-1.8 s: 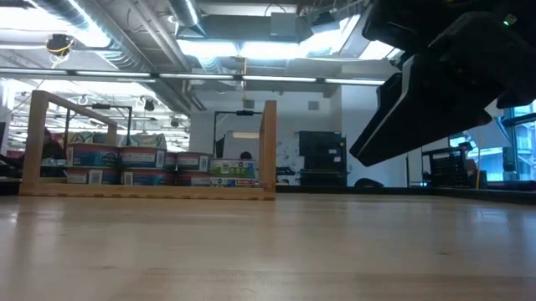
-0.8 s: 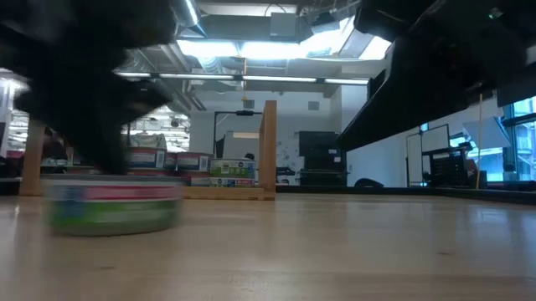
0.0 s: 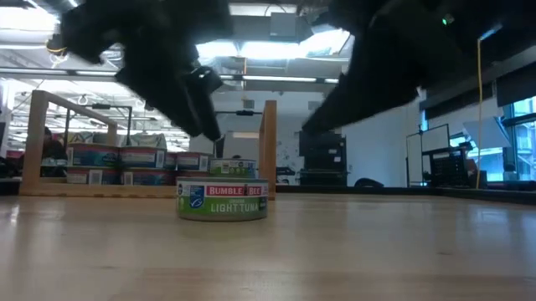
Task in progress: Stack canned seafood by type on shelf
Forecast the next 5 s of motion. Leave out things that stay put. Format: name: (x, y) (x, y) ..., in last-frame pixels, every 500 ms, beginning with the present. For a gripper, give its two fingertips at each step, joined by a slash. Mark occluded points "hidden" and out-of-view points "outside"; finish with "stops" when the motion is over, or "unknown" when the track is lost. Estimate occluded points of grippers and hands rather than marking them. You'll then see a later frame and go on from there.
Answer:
green tuna can: (222, 199) (222, 199) (209, 199) (230, 197) (226, 191) (228, 190) (228, 181) (245, 130) (227, 69) (218, 60) (230, 101)
robot's left gripper: (215, 137)/(197, 131) (214, 172)/(191, 173) (204, 174)/(178, 173) (214, 198)/(195, 199) (208, 196)/(196, 191) (210, 195)/(198, 189) (212, 193)/(202, 185) (182, 182)/(171, 173) (109, 202)/(91, 202) (105, 207)/(90, 211) (110, 205)/(96, 209)
robot's right gripper: (308, 134)/(309, 135) (255, 117)/(258, 125) (240, 141)/(244, 142) (246, 162)/(244, 144) (245, 191)/(233, 146) (243, 212)/(229, 164) (237, 200)/(233, 179) (250, 138)/(247, 121) (230, 63)/(235, 56) (216, 51)/(224, 47) (216, 93)/(222, 87)

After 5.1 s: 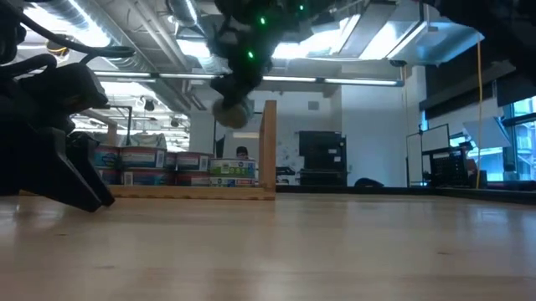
green tuna can: (234, 112) (223, 115) (229, 133) (233, 144) (236, 152) (236, 152) stops
robot's left gripper: (110, 205)/(96, 209) (115, 203)/(102, 208) (119, 200)/(106, 204) (120, 199)/(107, 202) (120, 199)/(107, 202) (119, 199)/(106, 203) (119, 199)/(106, 202) (119, 199)/(106, 202) (117, 199)/(103, 203) (118, 199)/(103, 203) (127, 188)/(112, 191)
robot's right gripper: (225, 105)/(231, 99) (217, 108)/(225, 105) (223, 129)/(230, 125) (229, 144)/(235, 139) (229, 148)/(237, 140) (234, 151)/(245, 136) (227, 140)/(239, 128) (221, 130)/(231, 117) (226, 146)/(237, 134) (225, 146)/(235, 133) (204, 79)/(211, 70)

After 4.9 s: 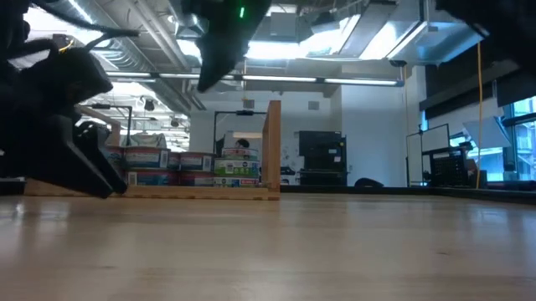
green tuna can: hidden hidden hidden hidden hidden (269, 207) (193, 202) (189, 199) (197, 200) (208, 193) (217, 186)
robot's left gripper: (122, 194)/(106, 197) (144, 178)/(132, 179) (168, 166)/(162, 164) (169, 165)/(163, 165) (169, 165)/(162, 165) (168, 167)/(160, 167) (150, 178)/(130, 175) (171, 111)/(158, 103) (189, 157)/(188, 157) (190, 199)/(189, 199) (201, 197)/(201, 197)
robot's right gripper: (202, 93)/(211, 83) (332, 63)/(326, 61) outside outside outside (388, 208)/(388, 208) (181, 194)/(181, 194) (180, 69)/(180, 69) (165, 60)/(184, 94) (189, 151)/(203, 138) (239, 199)/(225, 149)

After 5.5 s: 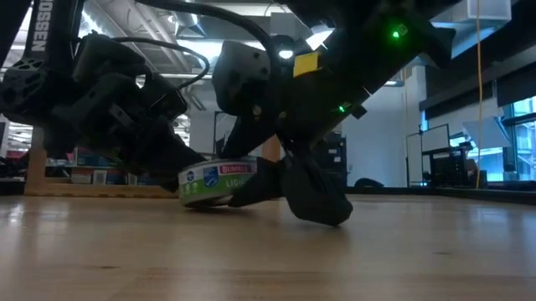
green tuna can: (219, 182) (221, 143) (208, 27) (216, 81) (224, 134) (234, 145) (232, 148) (237, 149) (242, 151) (283, 179) (325, 189)
robot's left gripper: (201, 195)/(201, 195) (181, 157)/(181, 157) (95, 215)/(94, 215) (53, 220)/(51, 220) (53, 222)/(51, 222) (53, 222)/(51, 222) (53, 222)/(51, 222) (53, 221)/(52, 221) (53, 221)/(52, 221) (52, 216)/(51, 216) (53, 214)/(52, 214)
robot's right gripper: (232, 207)/(223, 168) (236, 157)/(232, 135) (202, 20)/(210, 12) (199, 80)/(205, 70) (221, 129)/(226, 121) (229, 146)/(235, 134) (225, 139)/(235, 124) (229, 135)/(240, 118) (229, 143)/(238, 129) (208, 99)/(216, 90) (263, 69)/(269, 61)

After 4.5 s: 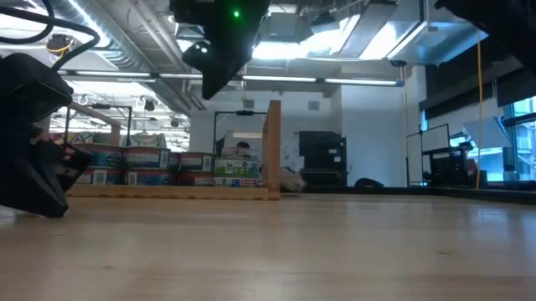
green tuna can: (283, 179) (325, 189) (325, 189) (330, 183) (336, 177) (332, 175) (326, 175) (327, 175) (327, 175) (318, 176) (322, 174)
robot's left gripper: (52, 216)/(51, 216) (53, 214)/(52, 214) (52, 215)/(50, 215) (59, 215)/(58, 214) (67, 212)/(65, 212) (80, 205)/(71, 204) (155, 181)/(133, 173) (277, 141)/(294, 138) (305, 174)/(326, 177) (302, 178)/(321, 184) (307, 181)/(327, 182)
robot's right gripper: (208, 99)/(216, 90) (263, 69)/(269, 61) (352, 128)/(359, 120) (328, 170)/(337, 171) (346, 200)/(351, 196) (355, 171)/(358, 169) (345, 151)/(352, 138) (361, 171)/(366, 149) (356, 188)/(348, 164) (331, 174)/(315, 167) (317, 158)/(310, 159)

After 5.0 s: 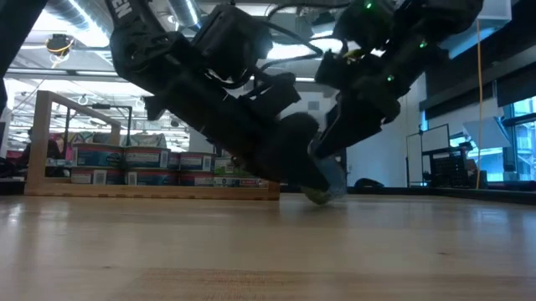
green tuna can: (322, 174) (337, 201) (338, 201) (338, 201) (355, 202) (367, 188) (359, 176) (318, 117) (277, 59) (230, 50) (223, 87)
robot's left gripper: (307, 181)/(327, 182) (284, 212)/(297, 220) (303, 122)/(306, 111) (336, 170)/(336, 170) (339, 214)/(339, 215) (350, 214)/(350, 214) (351, 211)/(351, 211) (340, 183)/(340, 183) (182, 88)/(182, 88) (36, 151)/(36, 151) (7, 176)/(7, 176)
robot's right gripper: (317, 158)/(310, 159) (305, 169)/(295, 171) (377, 94)/(351, 131) (381, 86)/(357, 112) (357, 185)/(336, 163) (390, 208)/(353, 160) (376, 219)/(355, 174) (386, 159)/(375, 139) (318, 19)/(319, 21) (199, 38)/(209, 36) (201, 85)/(208, 78)

